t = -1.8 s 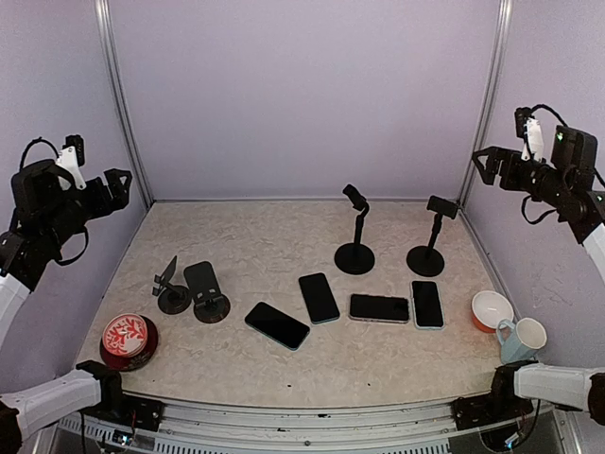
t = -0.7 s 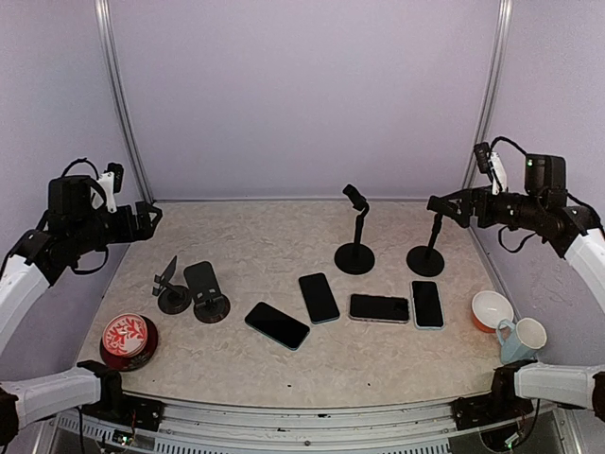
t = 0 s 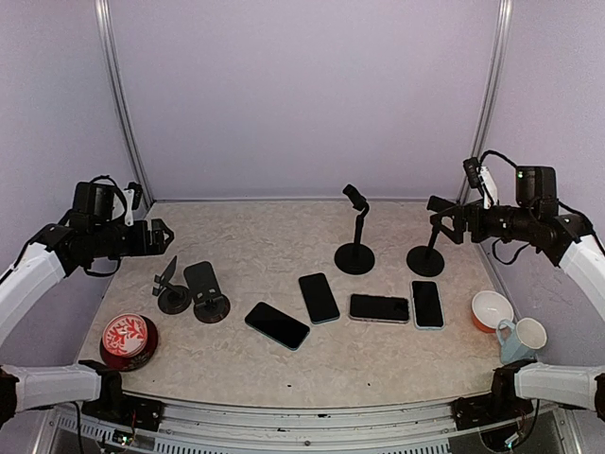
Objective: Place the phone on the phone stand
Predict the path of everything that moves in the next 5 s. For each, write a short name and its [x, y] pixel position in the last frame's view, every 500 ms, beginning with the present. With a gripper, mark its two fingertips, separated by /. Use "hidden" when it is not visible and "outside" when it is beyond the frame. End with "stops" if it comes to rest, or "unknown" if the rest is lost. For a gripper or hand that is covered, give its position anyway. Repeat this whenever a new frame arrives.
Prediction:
robot's left gripper: [140, 239]/[173, 235] [142, 251]/[174, 243] [145, 264]/[176, 253] [147, 276]/[178, 264] [149, 285]/[179, 270] [151, 285]/[179, 267] [151, 285]/[176, 261] [155, 286]/[179, 260] [159, 275]/[183, 247] [164, 261]/[190, 235] [177, 268]/[203, 244]
robot's right gripper: [431, 220]/[455, 212] [432, 225]/[456, 217] [432, 228]/[455, 221] [432, 230]/[455, 224] [431, 231]/[454, 224] [430, 231]/[454, 224] [430, 233]/[453, 227] stops

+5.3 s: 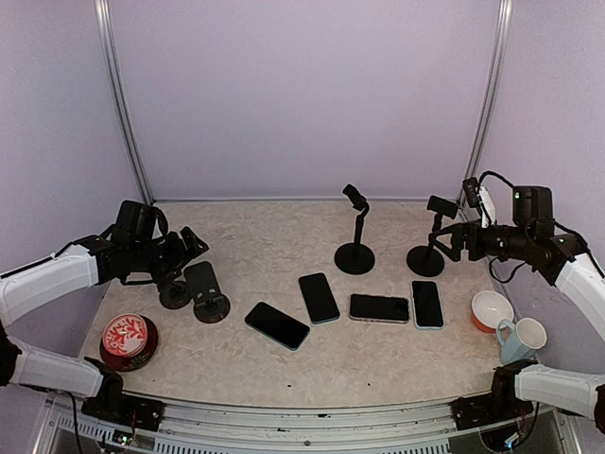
small black folding phone stand: [172, 283] [176, 275] [179, 270] [179, 270] [179, 270] [179, 270] [179, 270] [180, 266] [182, 252] [182, 238] [180, 225]
robot's left gripper: [181, 271]/[207, 247] [185, 269]/[211, 247] [189, 250]/[217, 230] [161, 219]/[193, 201] [157, 242]/[193, 234] [159, 247]/[194, 242] [162, 249]/[195, 246] [170, 250]/[195, 248] [170, 246]/[193, 244] [163, 215]/[186, 212] [161, 201]/[183, 197]

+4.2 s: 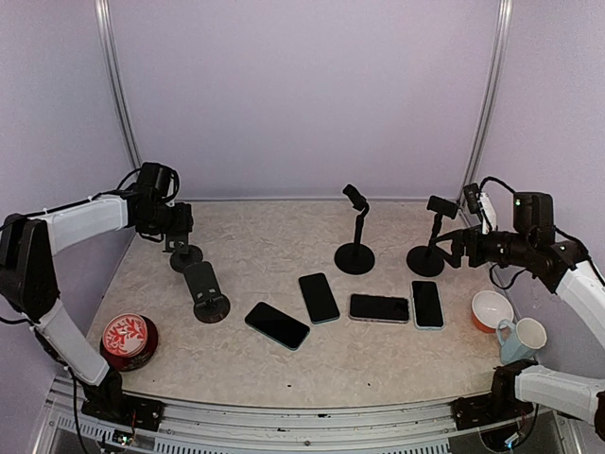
small black folding phone stand: [182, 245] [181, 232] [179, 219] [177, 202] [175, 212] [173, 215] [170, 218] stops
robot's left gripper: [167, 225]/[191, 223] [164, 208]/[186, 206] [163, 200]/[184, 197] [164, 187]/[184, 184] [163, 196]/[183, 193] [161, 200]/[181, 197] [159, 202]/[178, 200] [157, 203]/[180, 199] [152, 198]/[181, 193] [146, 180]/[178, 172] [171, 207]/[206, 197]

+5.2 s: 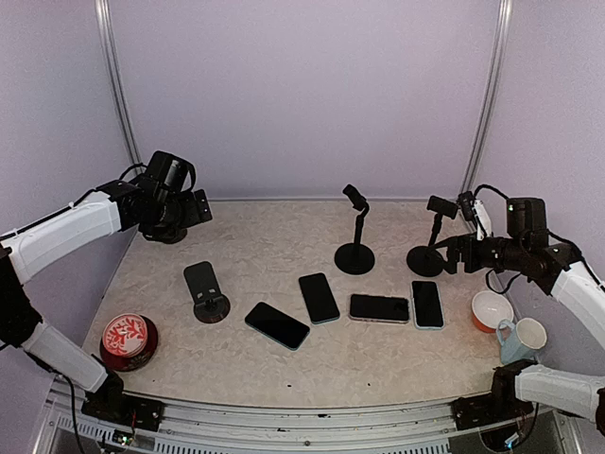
small black folding phone stand: [207, 292] [207, 292] [207, 292] [207, 292] [207, 292] [207, 292] [211, 276] [221, 240] [236, 222] [250, 219] [253, 219]
robot's left gripper: [170, 224]/[206, 210] [174, 263]/[212, 245] [176, 281]/[214, 265] [180, 283]/[217, 270] [185, 278]/[217, 270] [187, 277]/[215, 270] [194, 261]/[222, 258] [200, 219]/[227, 217] [220, 203]/[246, 203] [240, 197]/[264, 196] [239, 205]/[262, 205]

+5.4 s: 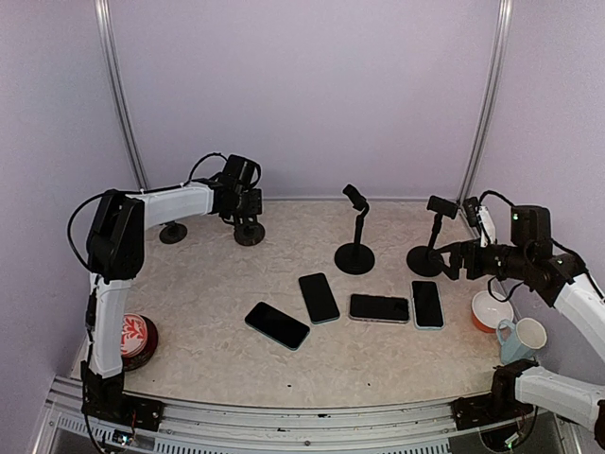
robot's left gripper: [233, 205]/[256, 204] [234, 206]/[257, 205] [230, 205]/[261, 203] [216, 184]/[250, 181] [197, 207]/[233, 201] [204, 250]/[242, 245] [208, 261]/[246, 256] [211, 263]/[249, 258] [209, 268]/[246, 263] stops
robot's right gripper: [430, 255]/[455, 250] [430, 256]/[455, 250] [430, 256]/[455, 250] [430, 257]/[455, 251] [430, 259]/[455, 253] [431, 257]/[455, 251] [425, 250]/[449, 241] [406, 259]/[431, 243] [383, 291]/[405, 266] [379, 308]/[396, 277] [373, 314]/[385, 283]

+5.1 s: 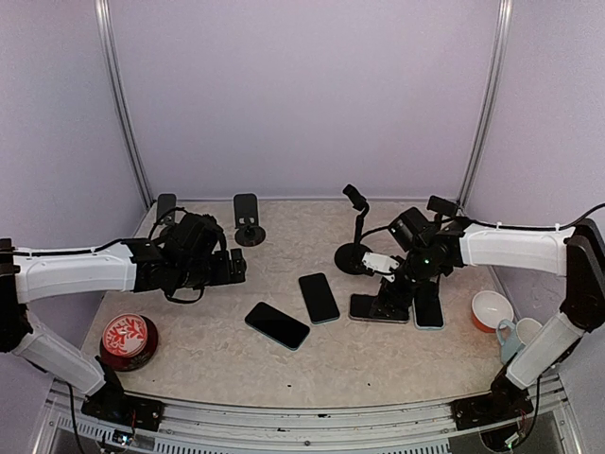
black phone in clear case: [379, 308] [379, 308] [379, 308] [379, 308] [379, 309] [377, 309] [373, 303] [362, 294] [343, 286] [332, 284] [323, 283]
robot's left gripper: [207, 270]/[245, 266] [208, 271]/[245, 266] [209, 272]/[246, 266] [209, 272]/[246, 266] [210, 273]/[247, 267] [211, 273]/[248, 268] [213, 275]/[250, 269] [236, 274]/[270, 267] [272, 274]/[299, 269] [292, 272]/[312, 271] [299, 274]/[307, 273]
robot's right gripper: [371, 316]/[383, 285] [371, 324]/[378, 292] [368, 326]/[373, 294] [365, 325]/[368, 294] [362, 325]/[365, 297] [360, 322]/[363, 298] [357, 316]/[360, 291] [345, 304]/[351, 276] [324, 295]/[337, 266] [310, 290]/[325, 261] [298, 292]/[313, 262]

